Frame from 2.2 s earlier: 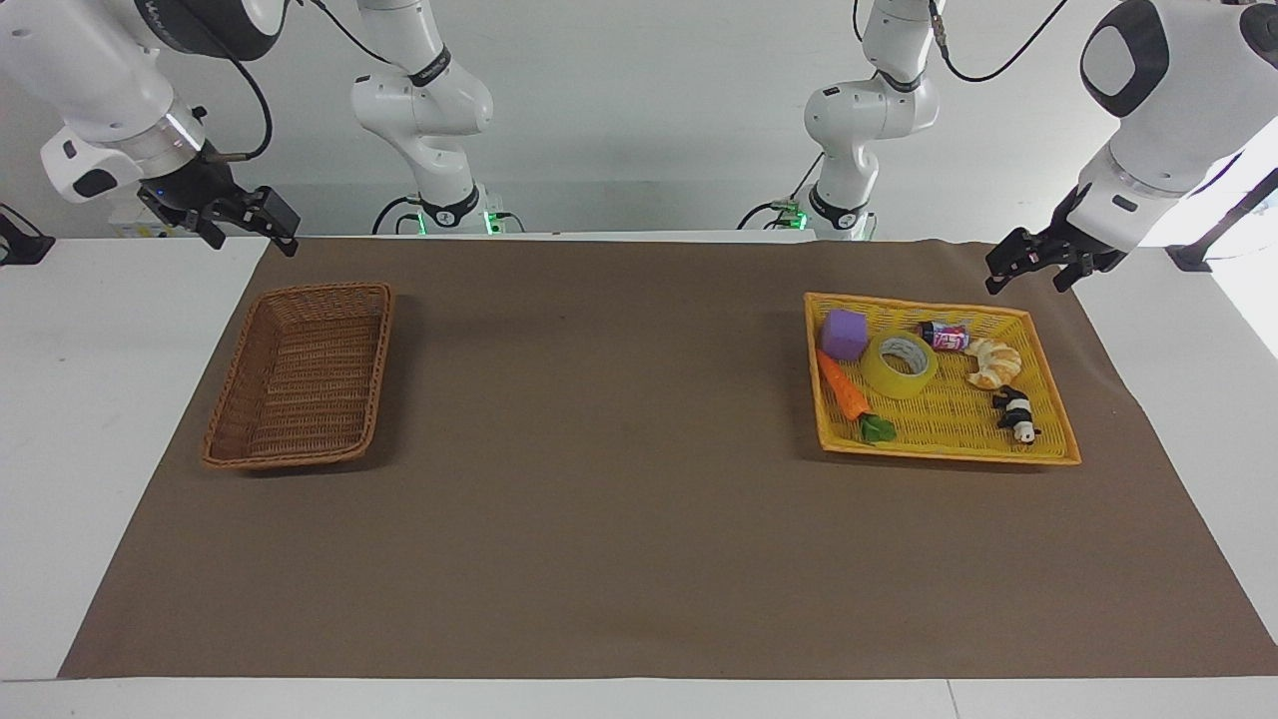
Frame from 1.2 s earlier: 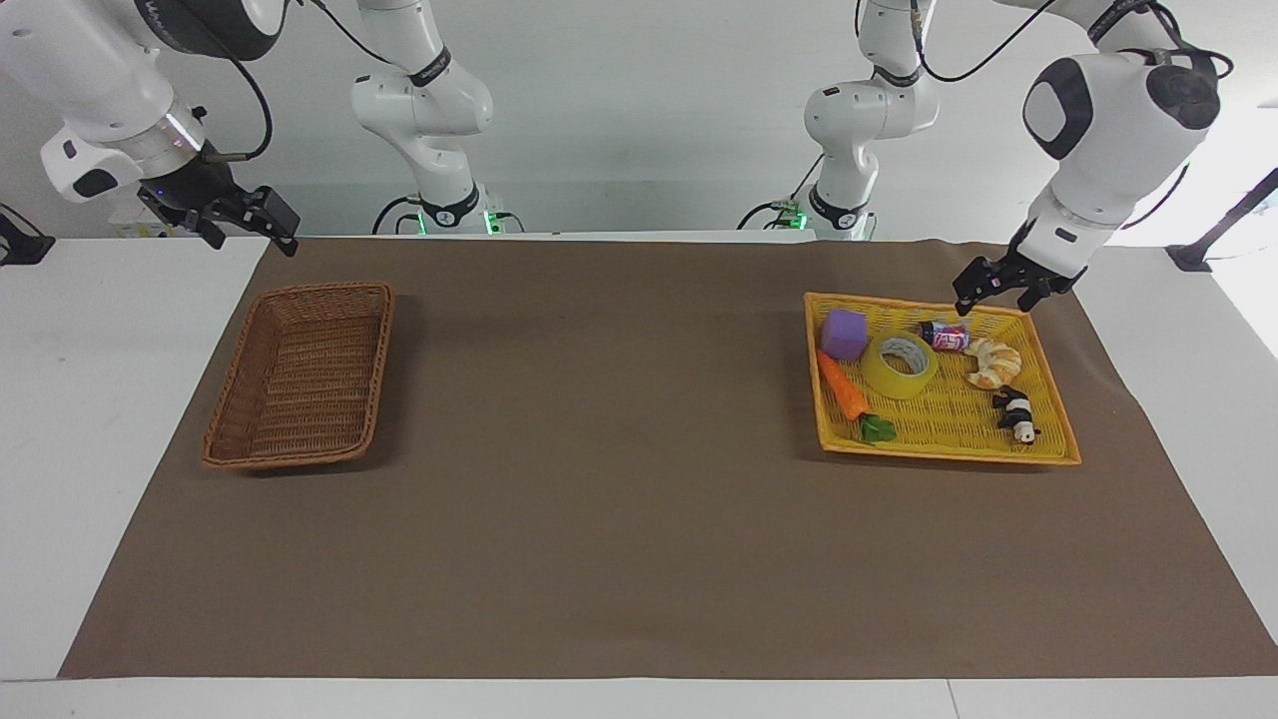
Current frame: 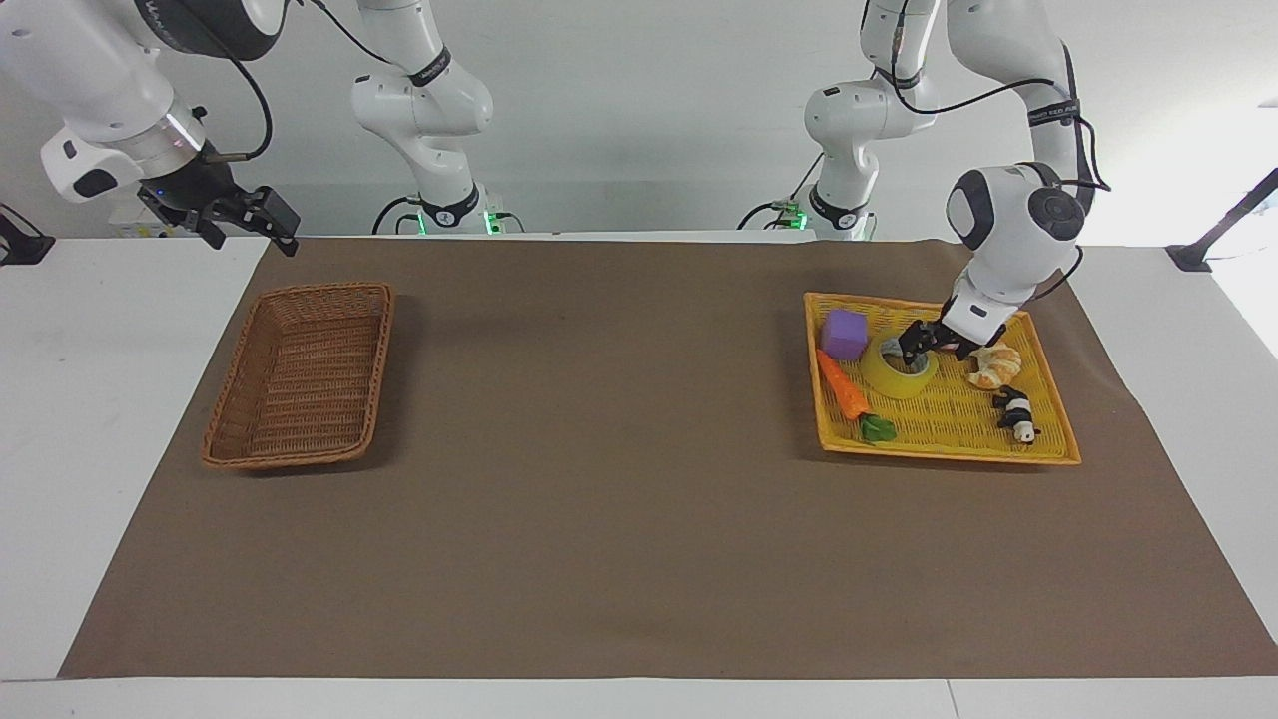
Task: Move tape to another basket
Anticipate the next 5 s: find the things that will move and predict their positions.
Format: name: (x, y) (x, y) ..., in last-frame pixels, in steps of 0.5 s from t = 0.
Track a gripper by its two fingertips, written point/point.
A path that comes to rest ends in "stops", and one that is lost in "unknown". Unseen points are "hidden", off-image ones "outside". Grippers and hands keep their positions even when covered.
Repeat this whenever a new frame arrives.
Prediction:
yellow tape roll: (899, 364) (899, 364) (899, 364) (899, 364) (899, 364) (904, 361) (908, 357) (853, 344) (778, 325) (758, 311) (753, 307)
robot's left gripper: (909, 363)/(958, 358) (909, 363)/(955, 358) (910, 364)/(952, 359) (906, 365)/(947, 361) (901, 368)/(938, 364) (916, 369)/(927, 368) (942, 362)/(954, 361) (859, 356)/(870, 354) (779, 330)/(791, 328) (776, 321)/(788, 320) (767, 320)/(779, 319)
robot's right gripper: (222, 243)/(290, 249) (222, 243)/(290, 249) (222, 243)/(290, 249) (222, 243)/(290, 249) (222, 243)/(290, 249) (222, 243)/(290, 249) (222, 243)/(290, 249) (222, 243)/(290, 249) (222, 243)/(290, 249) (322, 266)/(376, 237) (502, 297)/(533, 249)

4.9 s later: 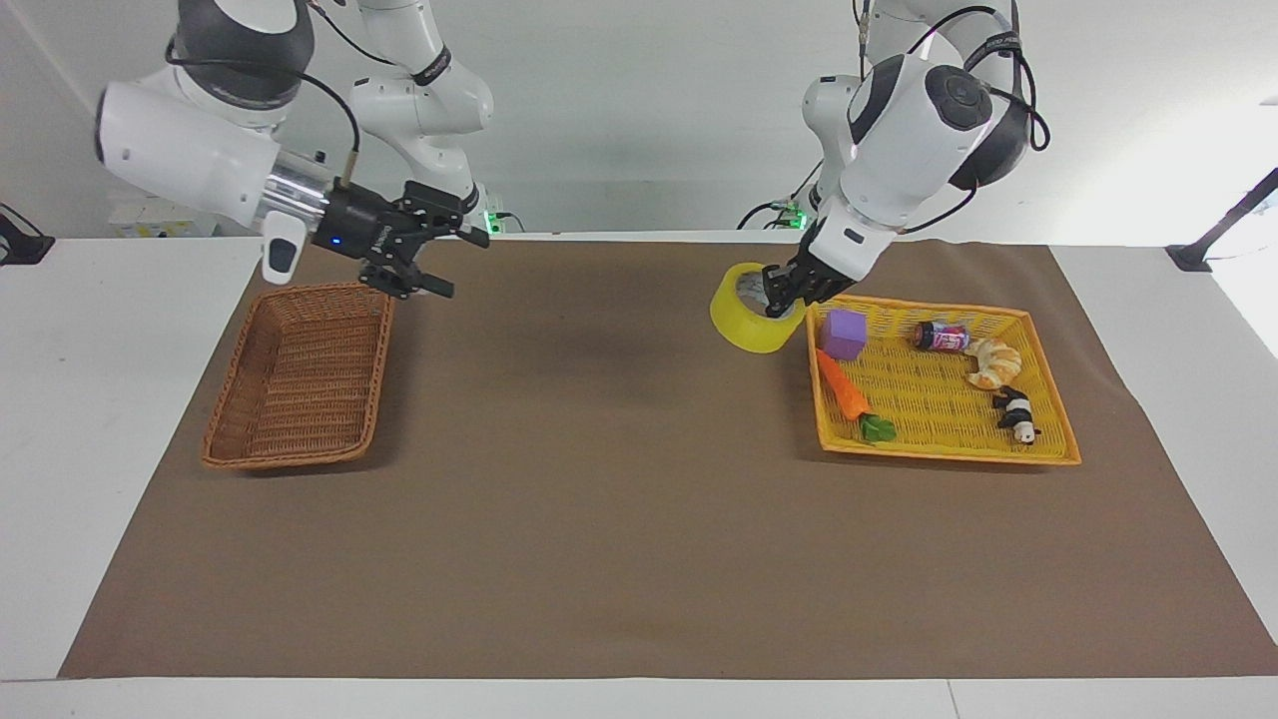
yellow tape roll: (757, 308) (743, 305) (739, 304) (739, 304) (739, 304) (737, 303) (735, 302) (728, 305) (698, 317) (519, 350) (336, 330)
robot's left gripper: (772, 319)/(784, 318) (755, 316)/(767, 315) (753, 316)/(766, 315) (753, 316)/(766, 315) (753, 316)/(766, 315) (749, 314)/(761, 313) (748, 313)/(761, 312) (737, 309)/(767, 307) (802, 277)/(857, 269) (961, 299)/(1015, 290) (1018, 293)/(1078, 289)
robot's right gripper: (452, 288)/(485, 242) (616, 308)/(648, 261) (666, 308)/(698, 263) (684, 311)/(715, 270) (692, 307)/(723, 265) (696, 305)/(725, 267) (705, 302)/(723, 279) (704, 303)/(722, 280) (669, 321)/(687, 299) (496, 351)/(509, 331) (308, 327)/(318, 311)

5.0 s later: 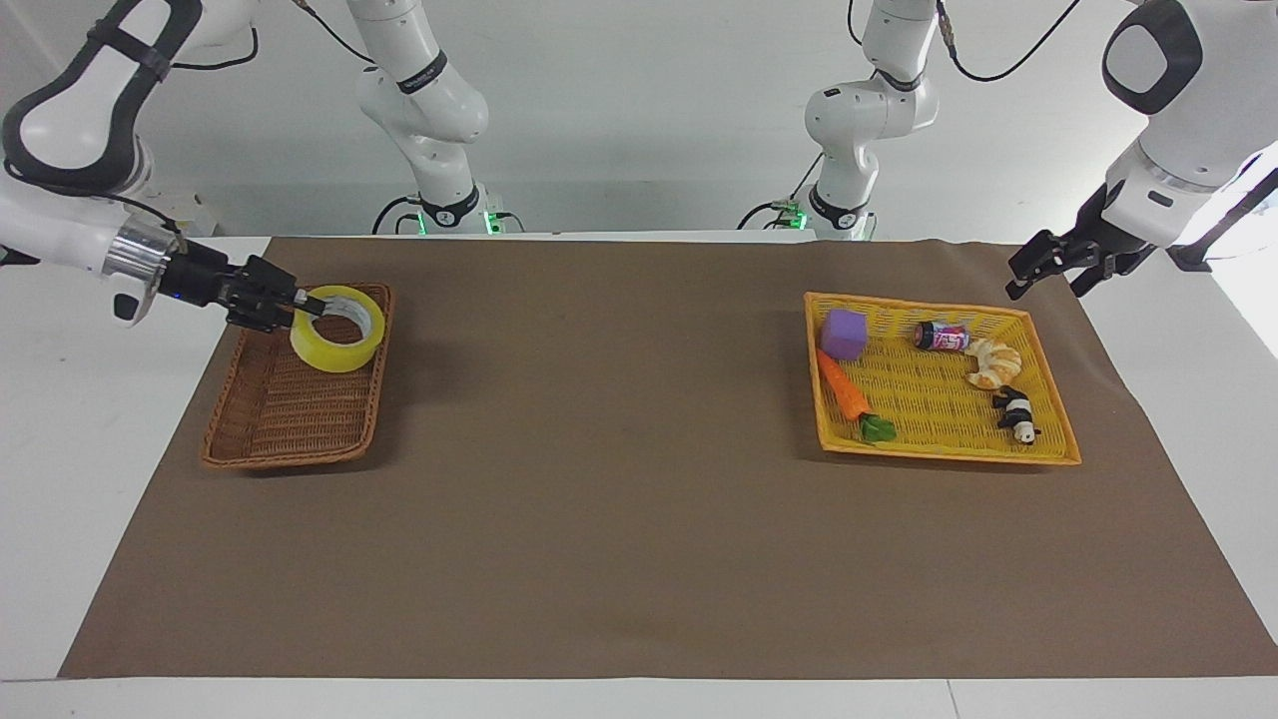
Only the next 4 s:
yellow tape roll: (338, 330) (318, 339) (321, 351) (321, 356) (317, 364) stops
robot's right gripper: (319, 328)/(329, 311) (290, 339)/(302, 323) (299, 353)/(312, 338) (300, 355)/(314, 340) (259, 366)/(291, 339) (200, 360)/(253, 333) (223, 287)/(291, 278) (215, 243)/(290, 237) (224, 255)/(299, 252)

